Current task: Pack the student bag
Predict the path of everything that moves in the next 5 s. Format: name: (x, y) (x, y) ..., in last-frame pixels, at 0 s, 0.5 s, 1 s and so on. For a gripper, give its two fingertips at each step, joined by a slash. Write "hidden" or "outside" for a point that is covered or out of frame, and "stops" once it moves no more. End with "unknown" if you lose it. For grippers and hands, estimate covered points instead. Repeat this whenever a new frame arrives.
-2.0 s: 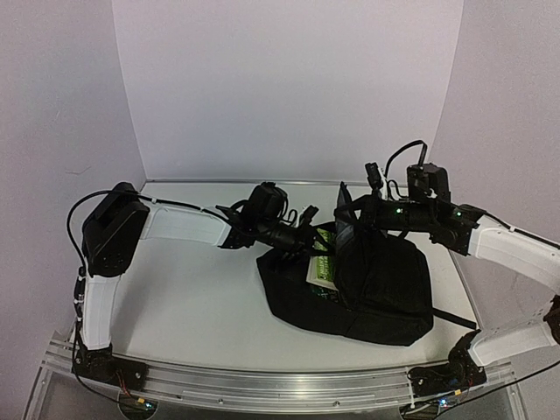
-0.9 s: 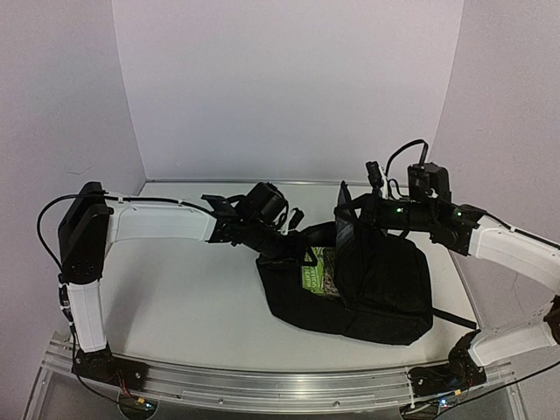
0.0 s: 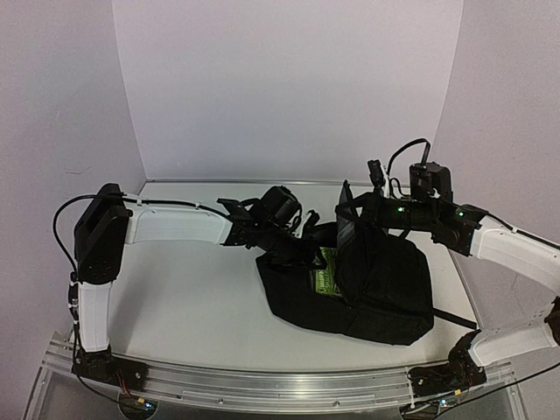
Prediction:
black backpack: (354, 283) (354, 283) (354, 283) (354, 283) (355, 283) (355, 283) (355, 283) (355, 283) (354, 280) (350, 277) (344, 274)
left gripper: (326, 268)/(326, 265) (325, 278)/(326, 276) (331, 288)/(333, 285) (334, 298)/(335, 295) (334, 305)/(335, 301) (333, 304)/(335, 300) (328, 301)/(329, 298) (317, 297)/(319, 295) (307, 291)/(308, 289) (294, 283)/(296, 280) (280, 271)/(281, 268)
right gripper: (335, 210)/(336, 207) (341, 210)/(342, 207) (345, 210)/(346, 207) (345, 210)/(346, 207) (345, 210)/(346, 207) (345, 210)/(346, 207) (342, 213)/(343, 209) (329, 212)/(330, 208) (308, 206)/(310, 202) (293, 217)/(295, 213) (283, 244)/(285, 240)

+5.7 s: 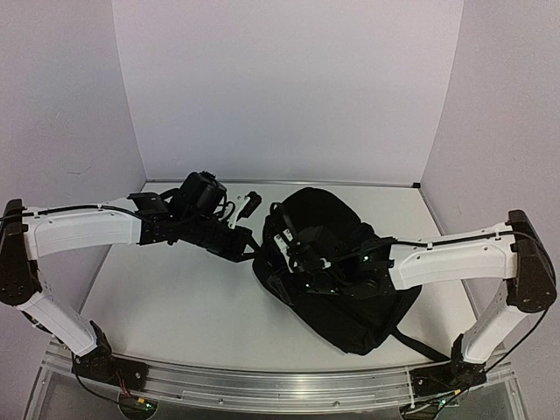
black backpack: (336, 270) (334, 271) (325, 278) (314, 290) (309, 297) stops
left gripper: (260, 255)/(261, 252) (257, 251)/(258, 248) (248, 243)/(248, 240) (239, 236)/(240, 233) (237, 232)/(238, 229) (241, 233)/(242, 230) (240, 233)/(242, 230) (239, 234)/(241, 230) (239, 232)/(241, 230) (227, 234)/(229, 231) (227, 240)/(229, 237)
right gripper: (269, 282)/(270, 277) (269, 282)/(271, 278) (266, 296)/(267, 291) (261, 319)/(263, 315) (260, 325)/(261, 321) (259, 277)/(260, 272) (244, 252)/(248, 246) (232, 245)/(238, 239) (232, 241)/(237, 237) (234, 238)/(237, 234) (236, 236)/(238, 233)

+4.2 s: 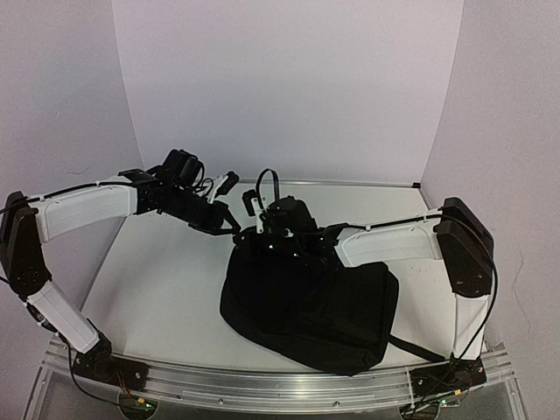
black backpack: (309, 297) (311, 296) (311, 296) (311, 296) (312, 295) (312, 295) (316, 293) (321, 290) (320, 290) (316, 292) (313, 295)
left gripper: (239, 232)/(241, 229) (222, 234)/(223, 232) (230, 244)/(233, 240) (241, 249)/(243, 245) (242, 246)/(243, 243) (241, 244)/(242, 242) (245, 244)/(246, 241) (251, 243)/(252, 239) (246, 245)/(247, 242) (236, 250)/(238, 246) (230, 255)/(234, 252)
right gripper: (233, 241)/(236, 236) (235, 237)/(238, 233) (236, 236)/(239, 233) (238, 235)/(241, 231) (242, 230)/(245, 227) (243, 229)/(245, 225) (251, 224)/(253, 220) (262, 217)/(264, 214) (267, 217)/(270, 213) (269, 220)/(271, 215) (266, 223)/(267, 218)

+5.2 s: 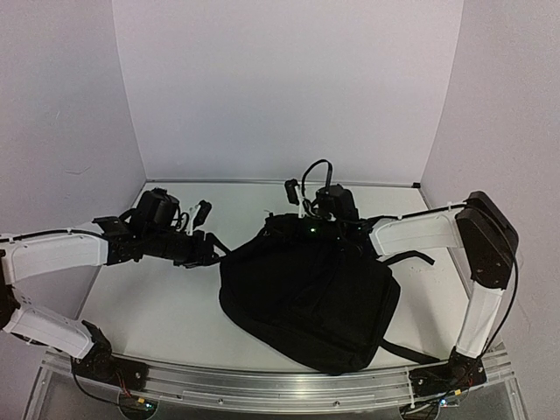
black backpack: (312, 297) (314, 296) (315, 295) (312, 294) (309, 293) (306, 295) (303, 298) (302, 298) (302, 298) (301, 295) (296, 284)
left gripper: (227, 257)/(232, 254) (241, 253)/(247, 245) (250, 249)/(258, 239) (241, 247)/(248, 238) (233, 245)/(237, 237) (226, 249)/(231, 242) (219, 253)/(222, 247) (227, 225)/(227, 221) (241, 226)/(249, 218) (248, 244)/(260, 232) (237, 266)/(248, 255)
right gripper: (264, 224)/(266, 220) (270, 223)/(272, 219) (273, 223)/(275, 218) (263, 220)/(265, 217) (253, 218)/(256, 215) (247, 222)/(249, 219) (247, 219)/(248, 215) (288, 203)/(290, 199) (347, 243)/(347, 236) (376, 272)/(373, 261) (338, 237)/(336, 227)

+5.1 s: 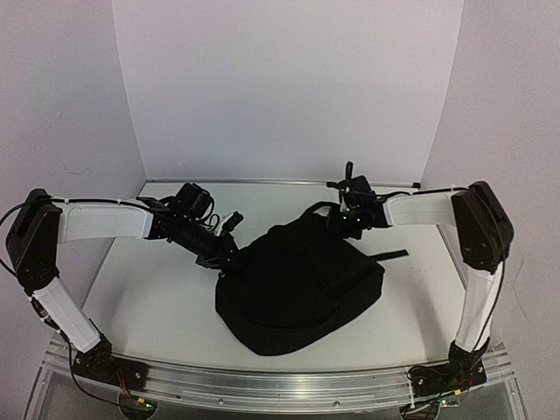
black backpack: (295, 281) (299, 270) stops
left gripper: (235, 272)/(245, 262) (234, 256)/(242, 245) (227, 255)/(239, 247) (239, 257)/(249, 242) (233, 268)/(246, 254) (222, 276)/(237, 264) (212, 274)/(227, 265) (211, 275)/(225, 266) (218, 281)/(230, 269) (217, 284)/(228, 275) (222, 278)/(229, 271)
right gripper: (328, 228)/(326, 218) (305, 204)/(299, 196) (315, 177)/(316, 173) (303, 231)/(304, 225) (297, 243)/(298, 237) (277, 251)/(279, 245) (239, 272)/(242, 265) (225, 279)/(229, 271) (228, 270)/(232, 263) (229, 266)/(233, 260) (243, 243)/(246, 238)

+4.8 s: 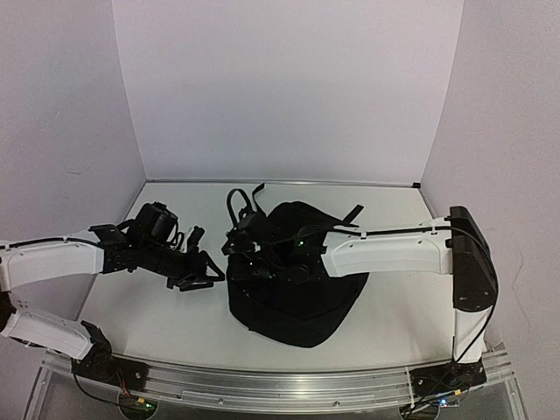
left gripper: (213, 285)/(225, 278) (231, 270)/(235, 262) (261, 287)/(267, 276) (253, 304)/(262, 294) (245, 302)/(251, 297) (246, 289)/(248, 285) (245, 282)/(247, 278) (238, 267)/(240, 263) (241, 246)/(242, 243) (247, 236)/(248, 234) (248, 238)/(248, 234)
right gripper: (228, 266)/(232, 261) (260, 216)/(263, 212) (299, 213)/(303, 208) (307, 213)/(311, 208) (306, 229)/(307, 224) (264, 296)/(266, 291) (252, 304)/(255, 300) (255, 295)/(258, 291) (260, 296)/(263, 291) (253, 305)/(257, 300) (229, 273)/(235, 267)

